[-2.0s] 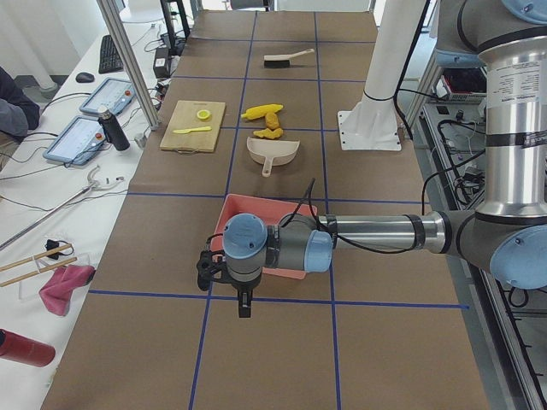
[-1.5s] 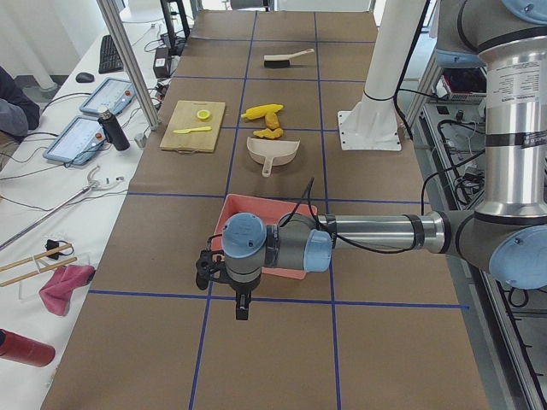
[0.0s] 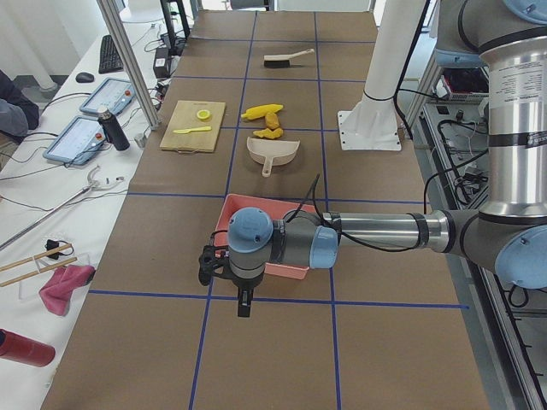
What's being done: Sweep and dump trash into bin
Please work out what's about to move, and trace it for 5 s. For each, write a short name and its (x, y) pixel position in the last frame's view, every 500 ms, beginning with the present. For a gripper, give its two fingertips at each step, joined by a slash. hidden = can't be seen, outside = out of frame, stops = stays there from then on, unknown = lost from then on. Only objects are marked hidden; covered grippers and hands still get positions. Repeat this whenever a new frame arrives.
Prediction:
robot's left gripper: (244, 309)/(247, 277) (241, 308)/(245, 275) (227, 299)/(233, 267) (215, 292)/(222, 261) (220, 295)/(226, 264) (219, 279)/(227, 248) (221, 252)/(234, 225) (225, 212)/(247, 196) (239, 187)/(265, 185) (251, 170)/(276, 172) (249, 162)/(272, 165)
robot's right gripper: (271, 14)/(272, 6) (271, 14)/(271, 6) (270, 14)/(271, 6) (269, 14)/(270, 7) (267, 15)/(267, 7) (266, 27)/(267, 20) (273, 40)/(272, 31) (288, 53)/(287, 45) (297, 63)/(296, 55) (302, 62)/(301, 53) (304, 62)/(302, 54)

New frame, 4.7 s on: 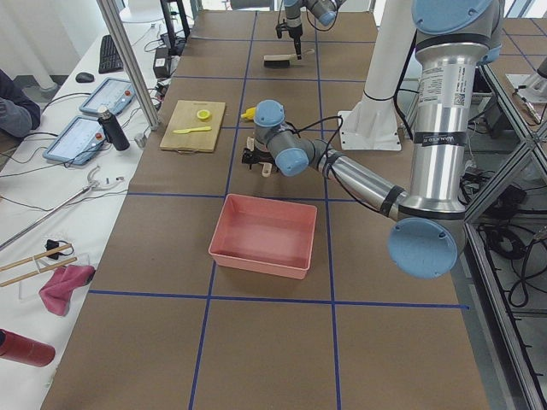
beige hand brush with black bristles: (286, 59) (286, 59) (286, 59) (286, 59) (279, 55) (274, 55) (273, 62) (275, 67) (276, 74) (275, 86) (274, 97)
robot's right gripper: (302, 62)/(301, 53) (304, 63)/(303, 54) (306, 64)/(305, 58) (306, 62)/(305, 59) (303, 55)/(303, 52) (294, 58)/(294, 56) (294, 65)/(294, 62) (294, 68)/(293, 64) (297, 76)/(296, 72) (295, 87)/(294, 83) (294, 97)/(293, 93)

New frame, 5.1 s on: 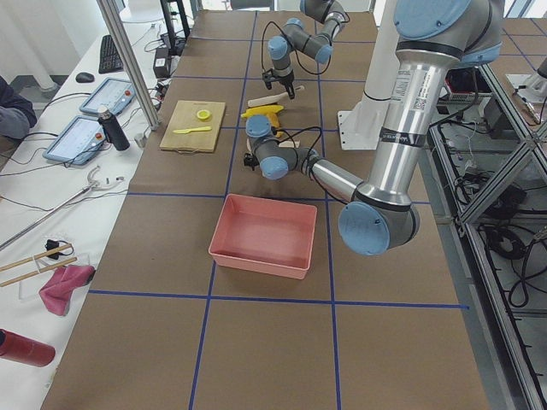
beige hand brush with black bristles: (273, 100) (273, 107) (272, 115) (272, 119) (273, 122) (279, 124) (282, 125) (284, 126) (286, 127) (282, 111) (281, 92)
yellow corn cob: (262, 111) (266, 119) (270, 128) (272, 132) (274, 134) (276, 136) (277, 138) (276, 139) (276, 140) (277, 138) (269, 135)
brownish toy potato: (272, 120) (277, 128) (281, 135) (283, 139) (284, 140) (284, 141) (284, 142) (284, 143) (284, 143) (283, 142) (276, 141)
robot's right gripper: (295, 100)/(293, 96) (298, 112)/(296, 108) (296, 118)/(295, 115) (293, 121)/(292, 118) (294, 124)/(294, 121) (299, 126)/(299, 123) (308, 132)/(307, 129) (309, 133)/(308, 131) (307, 131)/(307, 129) (304, 115)/(304, 113) (302, 90)/(303, 89)

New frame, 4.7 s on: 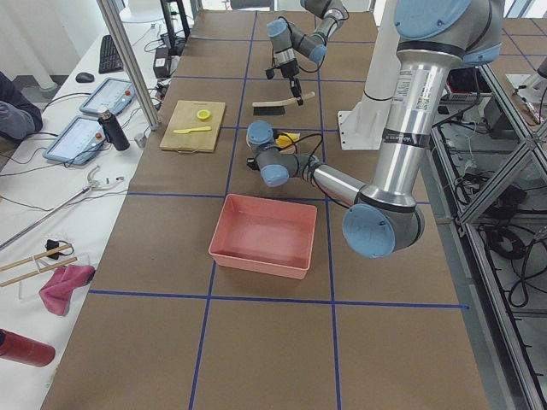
beige hand brush with black bristles: (280, 105) (281, 85) (282, 65) (284, 53) (287, 56) (289, 59) stops
beige dustpan: (273, 150) (263, 147) (252, 144) (247, 154) (251, 186) (254, 219) (258, 238) (264, 242) (269, 246) (266, 222) (256, 176)
yellow corn cob: (278, 138) (264, 134) (250, 131) (243, 142) (247, 175) (250, 209) (253, 226) (254, 225) stops
brownish toy potato: (283, 142) (272, 141) (261, 140) (256, 151) (264, 181) (271, 212) (274, 229) hidden hidden hidden (297, 229)
yellow toy ginger root: hidden hidden hidden (239, 156) (245, 193) (251, 229) (258, 247) (266, 245) (273, 242) stops
robot's left gripper: (263, 173)/(270, 173) (261, 165)/(269, 165) (254, 163)/(262, 163) (251, 189)/(260, 187) (273, 227)/(282, 223) (295, 262)/(303, 255) (302, 273)/(310, 266) (305, 269)/(315, 263) (304, 268)/(315, 263) (292, 249)/(303, 245) (267, 206)/(278, 206)
robot's right gripper: (303, 107)/(303, 105) (299, 83)/(300, 81) (297, 61)/(297, 60) (306, 55)/(306, 53) (308, 57)/(308, 55) (310, 61)/(310, 58) (311, 62)/(310, 60) (310, 63)/(308, 55) (288, 50)/(287, 43) (273, 27)/(273, 19) (276, 12)/(275, 3)

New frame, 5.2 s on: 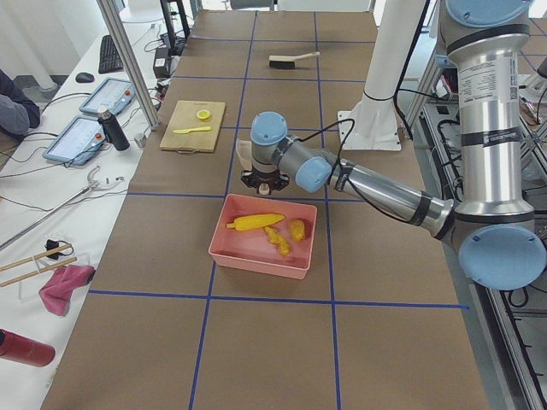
beige dustpan: (261, 160) (270, 149) (270, 141) (270, 137) (271, 139) (272, 141) (274, 143) stops
robot's left gripper: (259, 191)/(269, 192) (257, 173)/(265, 175) (264, 163)/(271, 165) (260, 163)/(268, 164) (260, 166)/(267, 167) (262, 166)/(270, 167) (265, 168)/(273, 169) (266, 168)/(275, 169) (264, 160)/(285, 163) (256, 161)/(279, 164) (232, 210)/(258, 203)

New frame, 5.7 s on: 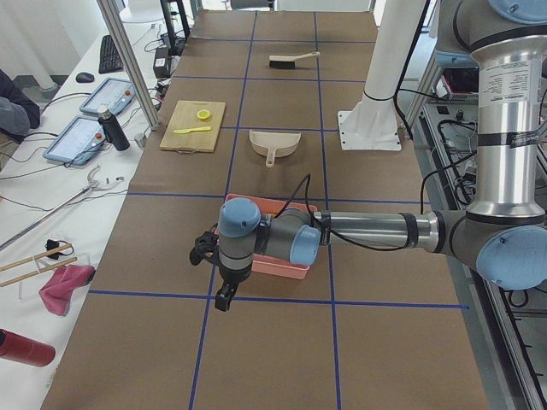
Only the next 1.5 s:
robot's left gripper: (226, 306)/(241, 279) (234, 322)/(237, 290) (230, 312)/(229, 279) (225, 299)/(223, 268)

